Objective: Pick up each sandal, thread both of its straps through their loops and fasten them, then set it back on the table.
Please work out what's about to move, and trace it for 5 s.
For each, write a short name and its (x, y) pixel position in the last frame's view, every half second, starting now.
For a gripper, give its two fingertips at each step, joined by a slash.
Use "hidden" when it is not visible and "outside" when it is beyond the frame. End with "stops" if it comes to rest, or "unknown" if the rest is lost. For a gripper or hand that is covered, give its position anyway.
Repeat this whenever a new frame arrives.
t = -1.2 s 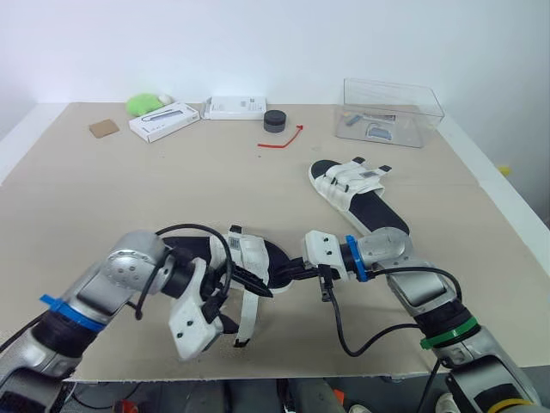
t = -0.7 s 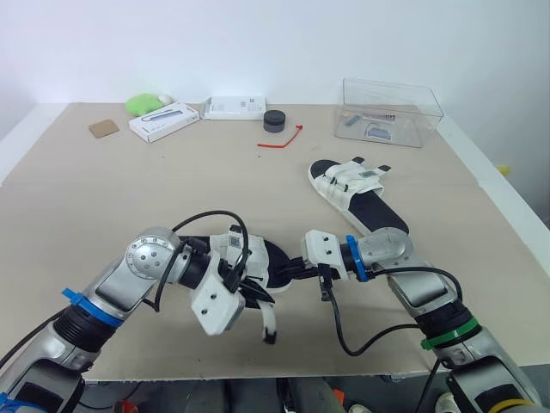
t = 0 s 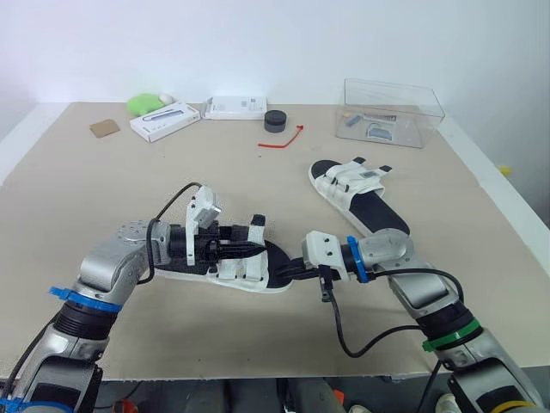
black sandal with white straps: (223, 262) (223, 262) (223, 262) (223, 262) (223, 262) (223, 262) (223, 262) (225, 261) (227, 258) (209, 225) (180, 190)
left gripper: (266, 247)/(265, 250) (247, 216)/(260, 239) (256, 181)/(268, 208) (282, 231)/(283, 236) (262, 240)/(260, 244) (237, 231)/(238, 249) (213, 222)/(216, 254) (219, 222)/(218, 256) (238, 226)/(235, 251) (216, 195)/(217, 213) (175, 154)/(181, 172)
right gripper: (275, 269)/(278, 276) (276, 269)/(278, 276) (276, 269)/(278, 276) (276, 269)/(278, 276) (275, 269)/(278, 276) (298, 245)/(296, 265) (320, 221)/(314, 255) (332, 214)/(324, 253) (334, 218)/(326, 258) (326, 215)/(317, 254) (314, 204)/(300, 239)

